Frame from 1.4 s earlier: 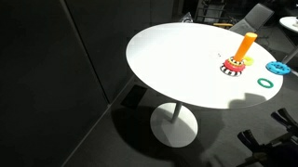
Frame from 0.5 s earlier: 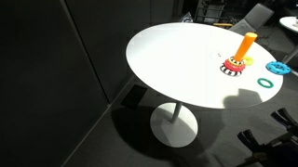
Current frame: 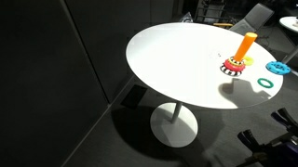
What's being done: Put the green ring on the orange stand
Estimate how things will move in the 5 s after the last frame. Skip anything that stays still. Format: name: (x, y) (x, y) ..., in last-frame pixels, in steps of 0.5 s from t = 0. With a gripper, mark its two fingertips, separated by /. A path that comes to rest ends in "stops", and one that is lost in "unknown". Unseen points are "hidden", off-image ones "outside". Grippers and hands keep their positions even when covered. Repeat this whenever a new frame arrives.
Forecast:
gripper: outside outside/(290, 54) outside/(283, 53) outside/(282, 58) outside/(282, 59) outside/(280, 63) (291, 68)/(271, 69) (283, 74)/(263, 75) (279, 78)/(260, 79) (278, 80)/(259, 81) (276, 82)/(258, 83)

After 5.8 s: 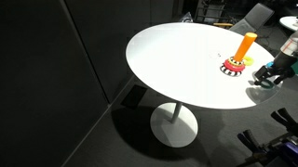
green ring: (265, 83) (265, 79) (268, 69) (272, 58) (276, 48) (275, 39) (274, 30) (266, 26) (259, 30) (254, 32) (251, 32)
gripper: (275, 84)/(257, 85) (270, 81)/(257, 81) (273, 70)/(259, 69) (279, 59)/(264, 58) (282, 50)/(267, 48) (284, 40)/(269, 38) (281, 32)/(266, 30) (273, 28)/(258, 25) (265, 32)/(251, 30) (260, 33)/(247, 31) (257, 34)/(243, 32)

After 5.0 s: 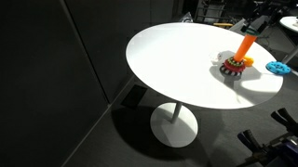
green ring: (251, 32) (250, 32) (251, 32) (252, 32) (253, 33) (256, 34) (257, 34) (256, 34) (255, 34) (254, 35) (248, 42)
gripper: (257, 34)/(243, 32) (257, 35)/(243, 33) (257, 34)/(243, 33) (259, 34)/(244, 33) (261, 35)/(246, 34) (262, 35)/(247, 34) (263, 34)/(248, 34) (263, 34)/(248, 34) (261, 34)/(247, 34) (261, 35)/(246, 35) (260, 37)/(245, 37)

